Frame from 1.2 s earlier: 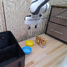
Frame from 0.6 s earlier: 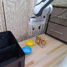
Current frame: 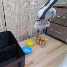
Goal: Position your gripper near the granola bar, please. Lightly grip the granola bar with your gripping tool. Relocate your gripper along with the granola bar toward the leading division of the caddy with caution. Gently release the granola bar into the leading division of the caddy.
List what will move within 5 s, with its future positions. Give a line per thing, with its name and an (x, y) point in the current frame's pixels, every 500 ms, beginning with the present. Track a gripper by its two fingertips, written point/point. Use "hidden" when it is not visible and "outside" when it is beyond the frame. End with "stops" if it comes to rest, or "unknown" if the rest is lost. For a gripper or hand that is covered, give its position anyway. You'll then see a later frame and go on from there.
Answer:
granola bar box: (41, 42) (41, 42) (41, 42) (41, 42) (41, 42) (41, 39) (40, 33) (39, 29) (37, 25) (35, 22) (34, 22)
gripper: (44, 31)/(39, 32) (44, 34)/(39, 34) (44, 37)/(38, 38) (43, 40)/(38, 40) (42, 40)/(39, 40) (41, 38)/(40, 38) (41, 32)/(40, 32) (41, 26)/(39, 26) (38, 24)/(36, 24) (36, 20)/(34, 20) (36, 18)/(34, 18)

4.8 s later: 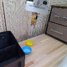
granola bar box: (34, 21) (34, 23) (31, 24) (32, 19) (31, 18) (28, 20) (24, 24) (18, 30) (11, 36) (6, 43) (6, 47)
gripper: (36, 19)/(34, 18) (36, 21)/(34, 21) (34, 22)/(32, 22) (34, 17)/(32, 17) (34, 17)/(32, 17) (31, 19)/(30, 18) (27, 23)/(26, 22) (22, 28)/(20, 27) (16, 32)/(14, 32) (9, 40)/(8, 39) (9, 44)/(7, 43)

